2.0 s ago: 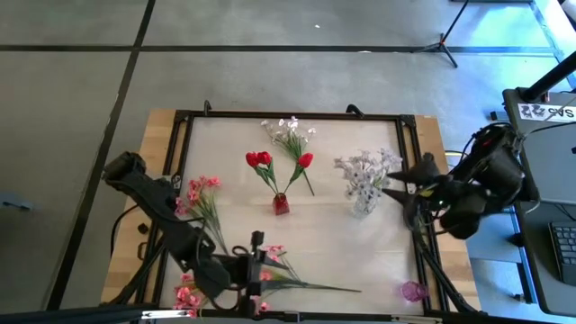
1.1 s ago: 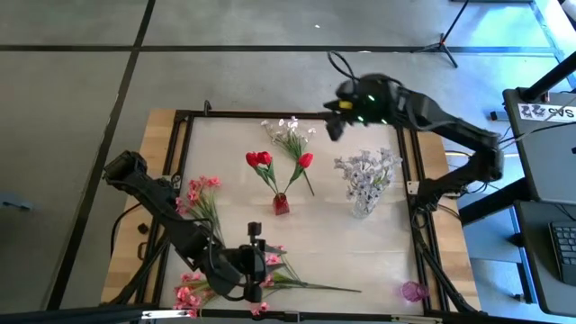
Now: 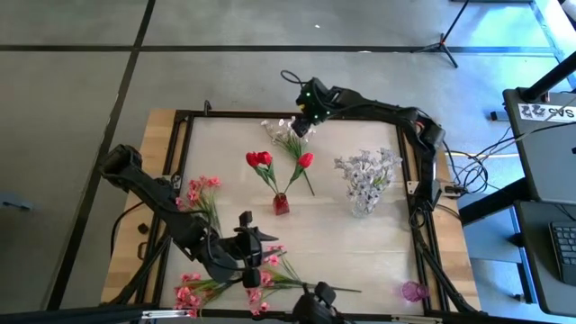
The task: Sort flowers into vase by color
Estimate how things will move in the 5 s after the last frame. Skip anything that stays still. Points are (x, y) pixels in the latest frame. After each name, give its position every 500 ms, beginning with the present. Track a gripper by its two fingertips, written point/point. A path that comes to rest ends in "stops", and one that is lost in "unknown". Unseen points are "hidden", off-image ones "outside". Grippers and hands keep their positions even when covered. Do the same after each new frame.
white flower bunch: (292, 144) (292, 144) (291, 148) (290, 150) (290, 149) (298, 119) (306, 88) (327, 106) (367, 194) (394, 238) (398, 213)
robot's left gripper: (278, 240)/(279, 250) (276, 249)/(277, 259) (275, 251)/(275, 261) (275, 251)/(275, 261) (275, 251)/(275, 261) (275, 249)/(276, 259) (275, 249)/(276, 258) (275, 245)/(277, 255) (280, 236)/(282, 245) (278, 227)/(281, 236) (280, 220)/(284, 229)
robot's right gripper: (294, 125)/(302, 118) (293, 144)/(303, 134) (291, 157)/(299, 147) (289, 160)/(297, 150) (286, 163)/(293, 155) (291, 160)/(292, 158) (290, 115)/(290, 115) (338, 109)/(338, 109) (367, 248)/(366, 247) (388, 232)/(388, 231) (392, 219)/(392, 218)

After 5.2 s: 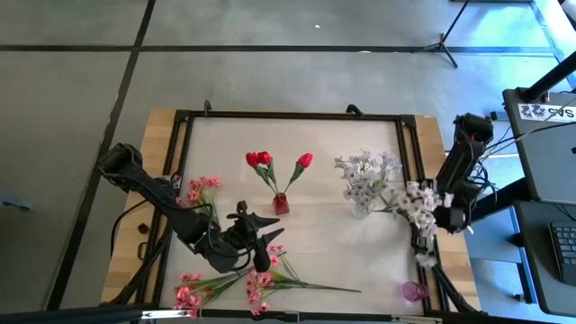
white flower bunch: (400, 203) (395, 197) (390, 190) (385, 184) stops
robot's right gripper: (400, 214)/(400, 214) (391, 204)/(391, 204) (383, 200)/(383, 200) (376, 193)/(378, 188) (378, 192)/(385, 178) (383, 199)/(387, 187) (383, 197)/(384, 194) (379, 201)/(380, 199) (377, 211)/(382, 195) (383, 209)/(389, 188) (398, 209)/(401, 183)

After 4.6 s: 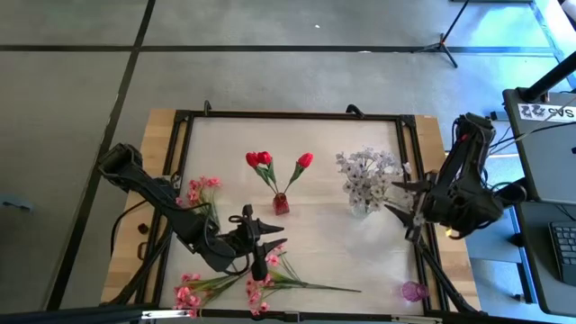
pink flower bunch: (283, 280) (283, 280) (283, 280) (283, 280) (283, 280) (283, 280) (296, 278) (311, 277) (323, 281) (335, 284) (347, 288)
robot's left gripper: (284, 230)/(287, 239) (284, 231)/(287, 241) (291, 255)/(290, 266) (285, 274)/(283, 286) (280, 274)/(278, 284) (279, 278)/(278, 288) (279, 277)/(278, 287) (280, 273)/(279, 284) (282, 269)/(282, 279) (284, 266)/(283, 276) (282, 263)/(281, 273)
robot's right gripper: (385, 206)/(392, 185) (408, 217)/(406, 189) (420, 273)/(407, 243) (347, 304)/(338, 278) (324, 308)/(320, 286) (294, 306)/(293, 289) (292, 288)/(292, 283) (322, 279)/(322, 277) (336, 289)/(335, 273) (333, 278)/(332, 275) (352, 290)/(352, 289)

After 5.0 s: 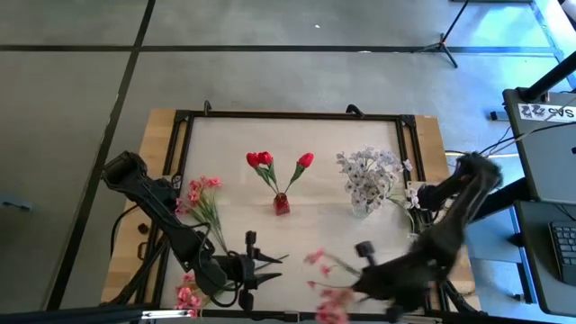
pink flower bunch: (347, 288) (389, 279) (439, 273) (485, 259) (484, 257) (468, 269) (453, 275) (445, 268) (442, 262) (437, 257) (434, 253)
robot's left gripper: (282, 263)/(281, 273) (300, 246)/(299, 256) (306, 257)/(303, 268) (295, 276)/(291, 287) (307, 262)/(305, 273) (308, 259)/(306, 270) (307, 261)/(306, 271) (311, 253)/(310, 263) (307, 248)/(306, 258) (285, 265)/(286, 272) (244, 280)/(248, 284)
robot's right gripper: (352, 290)/(352, 289) (383, 273)/(383, 272) (428, 286)/(427, 286) (480, 270)/(480, 270) (470, 275)/(470, 275) (460, 285)/(459, 285) (448, 289)/(442, 288) (450, 285)/(430, 280) (456, 273)/(434, 266) (456, 260)/(434, 249) (444, 228)/(427, 214)

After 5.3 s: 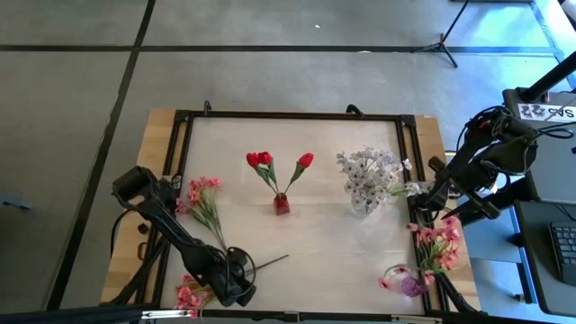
pink flower bunch: (209, 288) (214, 276) (214, 276) (236, 274) (292, 261) stops
robot's left gripper: (237, 283)/(242, 287) (274, 262)/(277, 267) (219, 276)/(224, 281) (240, 267)/(244, 272) (294, 250)/(297, 255) (293, 255)/(294, 262) (292, 249)/(293, 256) (288, 246)/(288, 254) (281, 242)/(281, 250) (274, 242)/(275, 249) (267, 261)/(267, 268)
robot's right gripper: (440, 221)/(424, 206) (440, 221)/(424, 205) (439, 212)/(424, 196) (434, 219)/(421, 201) (407, 234)/(398, 213) (394, 267)/(383, 245) (379, 288)/(369, 261) (326, 285)/(322, 258) (299, 308)/(295, 283) (294, 296)/(290, 276) (302, 288)/(299, 270)

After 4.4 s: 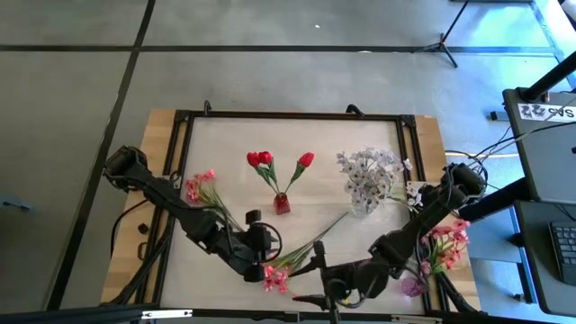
pink flower bunch: (292, 263) (293, 262) (294, 261) (298, 256) (298, 253) (300, 262) (298, 280) (298, 282) (298, 282) (303, 283) (323, 287)
robot's left gripper: (277, 241)/(278, 249) (264, 258)/(264, 265) (283, 263)/(283, 269) (291, 251)/(292, 257) (302, 241)/(302, 248) (299, 241)/(300, 247) (300, 257)/(301, 262) (300, 256)/(300, 261) (296, 250)/(296, 255) (294, 249)/(295, 255) (286, 250)/(287, 256)
robot's right gripper: (292, 299)/(288, 277) (302, 291)/(298, 272) (309, 282)/(306, 265) (321, 276)/(318, 259) (328, 267)/(325, 252) (326, 265)/(323, 249) (321, 271)/(316, 256) (309, 278)/(305, 264) (310, 279)/(306, 266) (324, 270)/(319, 259) (319, 268)/(319, 267)

